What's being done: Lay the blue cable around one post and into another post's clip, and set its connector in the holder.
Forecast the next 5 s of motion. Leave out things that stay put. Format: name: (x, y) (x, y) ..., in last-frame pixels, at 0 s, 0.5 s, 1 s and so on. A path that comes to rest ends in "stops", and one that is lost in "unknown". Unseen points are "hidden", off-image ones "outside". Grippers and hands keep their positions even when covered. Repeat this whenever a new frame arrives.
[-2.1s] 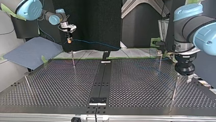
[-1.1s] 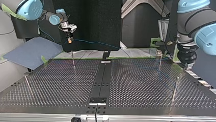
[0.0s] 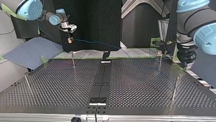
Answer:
blue cable: (138, 65) (138, 65) (138, 65) (138, 65) (138, 65) (137, 65) (136, 66) (133, 66) (132, 66) (134, 65) (134, 65)
robot's left gripper: (185, 64) (185, 64) (180, 64) (158, 59) (143, 50) (129, 40) (118, 36) (110, 31) (106, 26) (99, 23) (97, 31)
robot's right gripper: (71, 41) (71, 41) (72, 41) (71, 41) (70, 41) (71, 40) (68, 40) (61, 41) (59, 42) (62, 42) (63, 42)

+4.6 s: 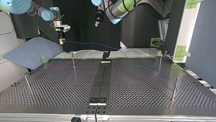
robot's left gripper: (97, 24) (98, 33) (99, 42) (99, 44) (99, 47) stops

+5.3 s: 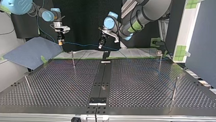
blue cable: (133, 65) (133, 65) (133, 65) (132, 66) (131, 67) (129, 67) (129, 68) stops
robot's left gripper: (100, 48) (99, 47) (97, 47) (98, 45) (96, 48) (94, 48) (90, 48) (90, 49) (90, 51) (91, 52) (92, 52)
robot's right gripper: (62, 43) (62, 43) (62, 43) (61, 44) (56, 46) (53, 46) (52, 48) (51, 49) stops

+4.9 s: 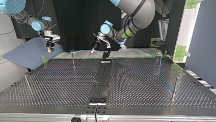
robot's left gripper: (92, 52) (92, 52) (92, 51) (92, 54) (93, 56) (93, 57) (92, 56) (90, 53) (90, 51) (89, 48) (82, 47)

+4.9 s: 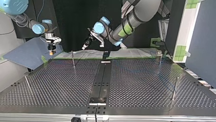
robot's left gripper: (84, 47) (77, 44) (80, 47) (83, 48) (83, 48) (83, 48) (83, 48) (83, 47) (83, 49) (87, 52) (90, 53)

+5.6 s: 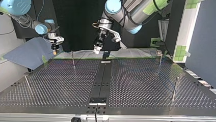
blue cable: (129, 70) (129, 70) (129, 70) (129, 70) (129, 70) (129, 70) (127, 70) (126, 70) (125, 70) (121, 70) (115, 69)
robot's left gripper: (96, 52) (100, 47) (106, 40) (111, 35) (116, 29) (121, 22) (122, 20) stops
robot's right gripper: (56, 52) (56, 52) (57, 52) (58, 53) (55, 53) (53, 56) (54, 65) (57, 73) (48, 71) (41, 65) (25, 64)

